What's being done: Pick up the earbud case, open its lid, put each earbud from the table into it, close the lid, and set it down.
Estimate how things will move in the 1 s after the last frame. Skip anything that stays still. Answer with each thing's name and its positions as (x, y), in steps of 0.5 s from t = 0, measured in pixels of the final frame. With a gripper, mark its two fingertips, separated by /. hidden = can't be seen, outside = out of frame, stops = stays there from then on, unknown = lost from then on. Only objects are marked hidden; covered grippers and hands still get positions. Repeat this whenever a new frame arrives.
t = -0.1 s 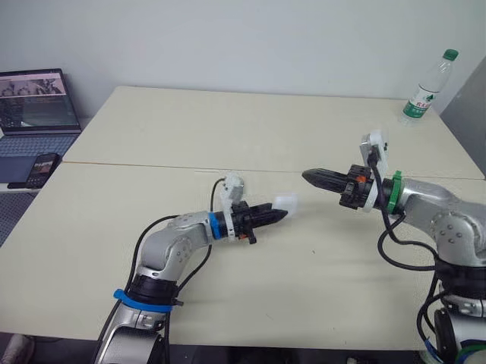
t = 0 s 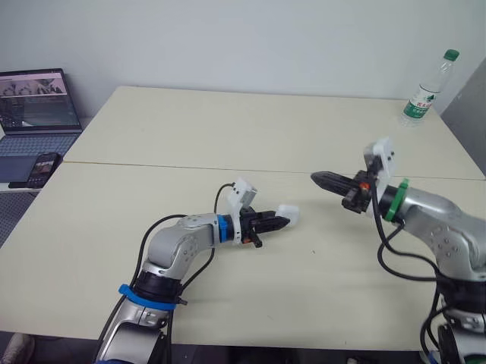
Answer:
white earbud case: (287, 216) (311, 224) (324, 232)
left gripper: (290, 221)/(286, 214) (302, 231)/(286, 222) (274, 245)/(260, 227)
right gripper: (311, 177)/(311, 174) (325, 217)/(326, 215) (332, 222)/(333, 220)

